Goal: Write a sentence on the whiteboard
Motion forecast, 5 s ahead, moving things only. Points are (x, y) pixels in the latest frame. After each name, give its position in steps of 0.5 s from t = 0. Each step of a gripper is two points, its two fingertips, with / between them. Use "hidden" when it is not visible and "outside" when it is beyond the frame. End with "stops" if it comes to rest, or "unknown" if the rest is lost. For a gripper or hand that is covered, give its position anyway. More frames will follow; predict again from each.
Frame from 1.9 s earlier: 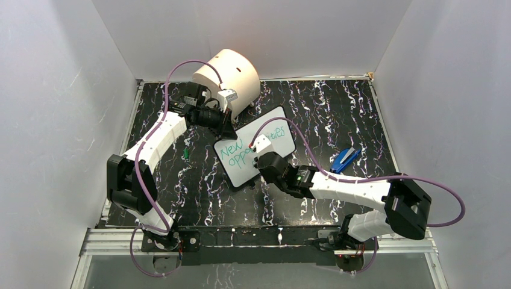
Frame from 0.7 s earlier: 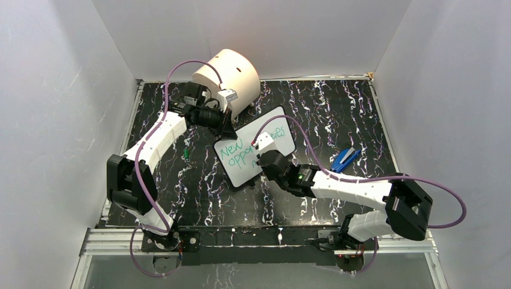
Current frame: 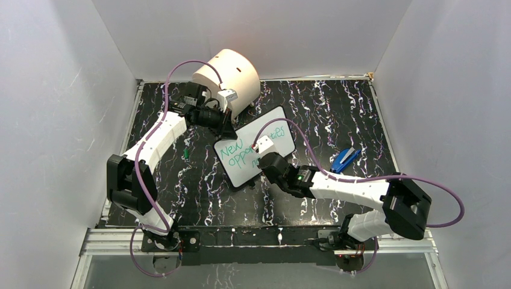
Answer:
robot's left gripper: (237, 137)/(237, 138) (237, 137)/(237, 138) (237, 137)/(237, 138) (237, 137)/(237, 138) (237, 137)/(237, 138) (237, 137)/(237, 138) (236, 137)/(237, 138) (236, 137)/(237, 138) (237, 137)/(237, 137) (234, 136)/(237, 138) (221, 118)/(232, 123)
robot's right gripper: (269, 167)/(271, 165) (270, 164)/(272, 163) (270, 162)/(272, 160) (272, 166)/(275, 165) (273, 165)/(276, 164) (273, 160)/(275, 158) (276, 159)/(278, 158) (277, 162)/(280, 161) (276, 160)/(279, 158) (282, 156)/(285, 154) (295, 156)/(298, 154)

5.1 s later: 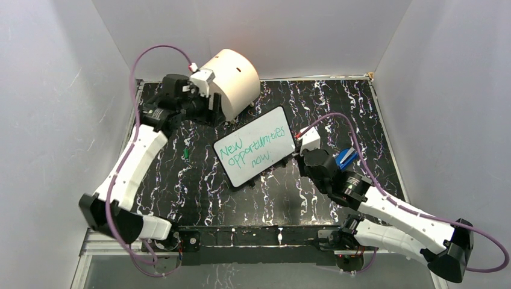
white marker pen: hidden (304, 152) (304, 152) (304, 152) (304, 152) (303, 152) (293, 154) (277, 156) (261, 155) (248, 152) (243, 149)
green marker cap: (186, 153) (186, 153) (186, 153) (186, 153) (186, 153) (186, 153) (187, 151) (192, 143) (199, 135) (212, 134) (223, 134)
robot's left gripper: (210, 113)/(225, 118) (178, 137)/(195, 135) (180, 152)/(188, 150) (184, 153)/(188, 152) (184, 152)/(187, 152) (185, 153)/(187, 152) (187, 153)/(189, 152) (190, 145)/(192, 144) (197, 134)/(198, 134) (209, 131)/(209, 131) (224, 129)/(224, 129)
robot's right gripper: (297, 155)/(300, 154) (303, 154)/(306, 153) (303, 154)/(306, 153) (303, 154)/(306, 153) (303, 154)/(306, 153) (302, 154)/(305, 153) (292, 156)/(295, 155) (277, 158)/(279, 156) (261, 157)/(263, 155) (248, 155)/(250, 153) (243, 152)/(245, 149)

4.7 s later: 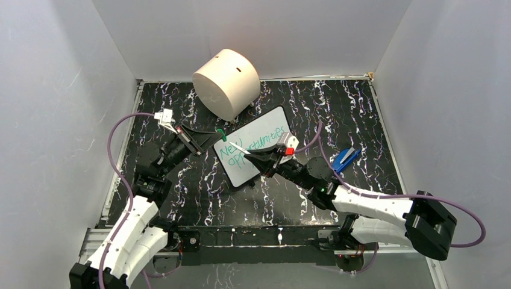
white marker pen: (244, 151) (243, 147) (242, 144) (244, 143) (246, 141) (250, 141) (253, 141) (253, 142) (257, 138) (284, 131) hidden
green marker cap: (222, 135) (224, 133) (226, 131) (231, 132) (235, 131) (240, 130) (243, 130) (243, 130) (249, 126) (278, 119) hidden
robot's left gripper: (221, 132)/(221, 132) (225, 129)/(225, 129) (225, 129)/(226, 129) (231, 130)/(232, 130) (236, 131)/(236, 131) (238, 132)/(239, 132) (239, 133)/(244, 135) (245, 129)/(247, 129) (247, 133)/(247, 133) (197, 132)/(211, 131) (156, 147)/(180, 139)
robot's right gripper: (245, 153)/(246, 150) (244, 151)/(245, 148) (245, 148)/(247, 145) (245, 145)/(247, 143) (246, 143)/(248, 141) (247, 144)/(249, 142) (253, 144)/(255, 141) (252, 145)/(254, 142) (252, 146)/(254, 143) (281, 128)/(284, 127) (318, 141)/(321, 142)

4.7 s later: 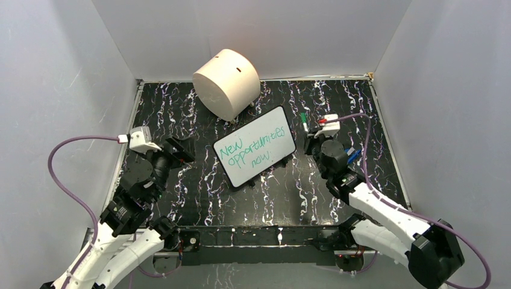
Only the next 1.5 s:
white marker pen: (307, 130) hidden (322, 158) (322, 158)
green marker cap: (303, 118) hidden hidden (323, 145)
robot's left gripper: (172, 140)/(193, 135) (150, 149)/(175, 142) (146, 150)/(171, 142) (139, 147)/(165, 141)
robot's right gripper: (305, 131)/(308, 131) (318, 152)/(321, 152) (313, 151)/(331, 156) (340, 125)/(367, 131)

